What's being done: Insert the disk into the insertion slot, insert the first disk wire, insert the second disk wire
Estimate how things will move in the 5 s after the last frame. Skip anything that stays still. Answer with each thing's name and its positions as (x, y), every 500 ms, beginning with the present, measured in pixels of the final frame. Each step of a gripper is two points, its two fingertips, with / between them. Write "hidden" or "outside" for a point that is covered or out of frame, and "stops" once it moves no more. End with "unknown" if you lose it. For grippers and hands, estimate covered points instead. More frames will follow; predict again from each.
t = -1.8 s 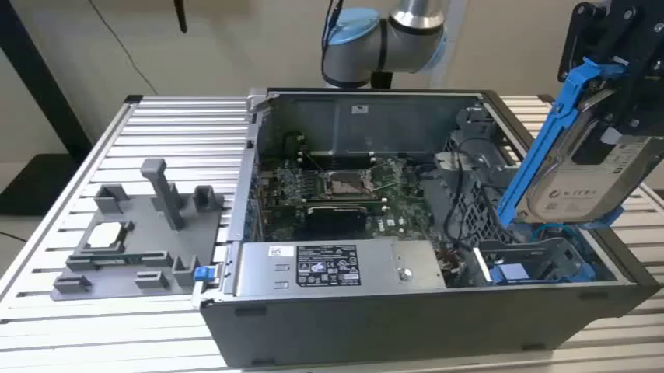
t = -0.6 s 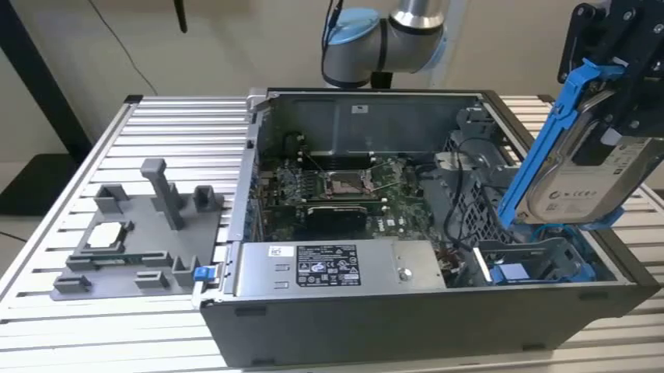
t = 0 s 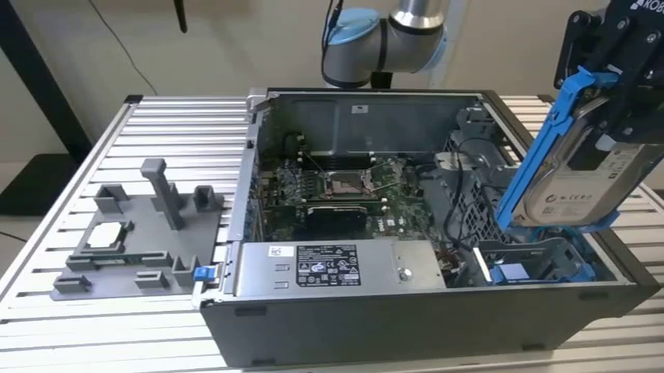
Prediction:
hard disk in blue caddy: (588, 161) (582, 160) (580, 162) (579, 167) (578, 172) (576, 177) (575, 182) (574, 187) (571, 192) (568, 197) (565, 201)
gripper: (572, 156)/(572, 156) (565, 155)/(565, 155) (562, 157)/(562, 157) (562, 162)/(562, 162) (562, 166)/(562, 166) (560, 171)/(560, 171) (558, 175)/(558, 175) (559, 180)/(559, 180) (556, 187)/(556, 187) (552, 192)/(552, 192) (550, 195)/(550, 195)

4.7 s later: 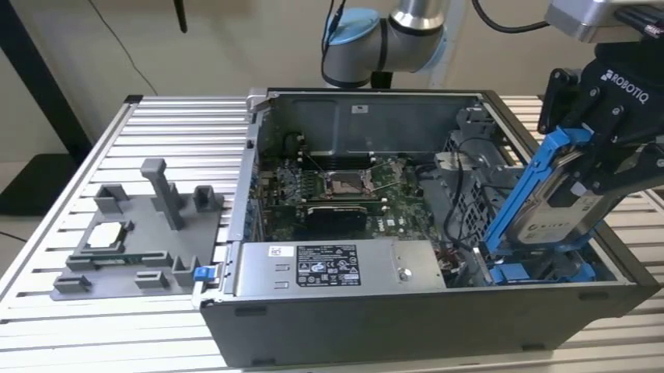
hard disk in blue caddy: (566, 199) (564, 202) (562, 205) (560, 209) (557, 212) (554, 215) (549, 220) (544, 228) (539, 237) (534, 246) (528, 255)
gripper: (551, 193)/(551, 193) (549, 197)/(549, 197) (547, 200)/(547, 200) (545, 202)/(545, 202) (544, 205)/(544, 205) (541, 208)/(541, 208) (535, 212)/(535, 212) (531, 215)/(531, 215) (518, 178)/(560, 242) (520, 171)/(564, 235) (521, 166)/(562, 229)

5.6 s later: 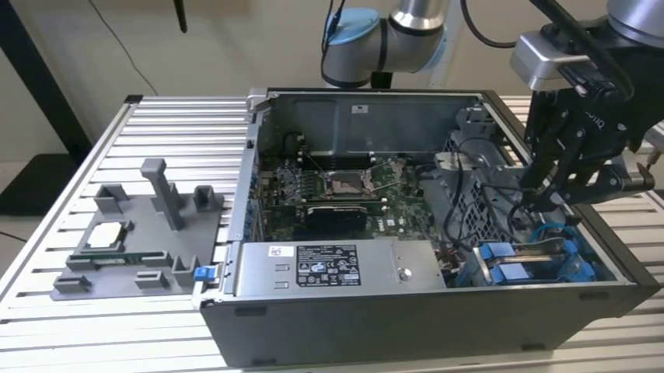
gripper: (523, 160)/(564, 222) (523, 158)/(563, 219) (523, 170)/(544, 203) (529, 189)/(529, 189) (532, 193)/(532, 193) (533, 195)/(533, 195) (533, 195)/(533, 195) (533, 196)/(533, 196) (533, 198)/(533, 198) (534, 200)/(534, 200) (536, 204)/(536, 204)

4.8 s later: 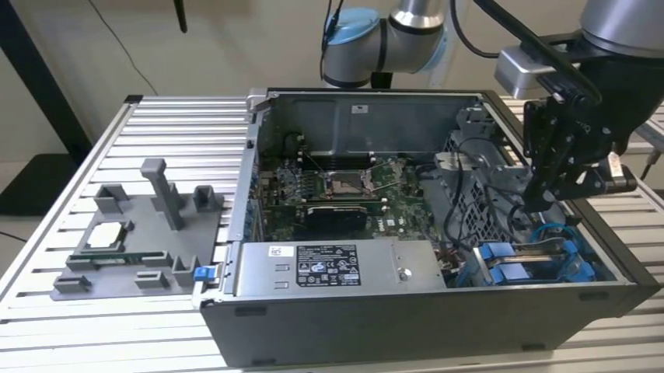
gripper: (535, 202)/(535, 202) (538, 206)/(538, 206) (539, 211)/(539, 211) (541, 215)/(541, 215) (542, 220)/(542, 220) (547, 223)/(547, 223) (551, 227)/(551, 227) stops

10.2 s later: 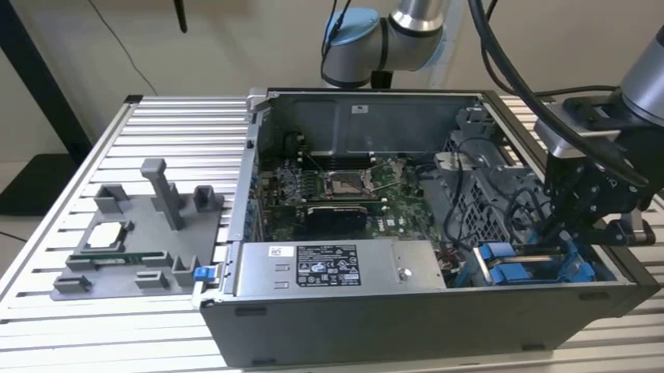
gripper: (551, 237)/(551, 237) (551, 237)/(551, 237) (550, 238)/(550, 238) (549, 239)/(549, 239) (547, 242)/(547, 242) (535, 207)/(573, 269) (540, 200)/(580, 262) (544, 193)/(586, 256) (545, 190)/(587, 253) stops

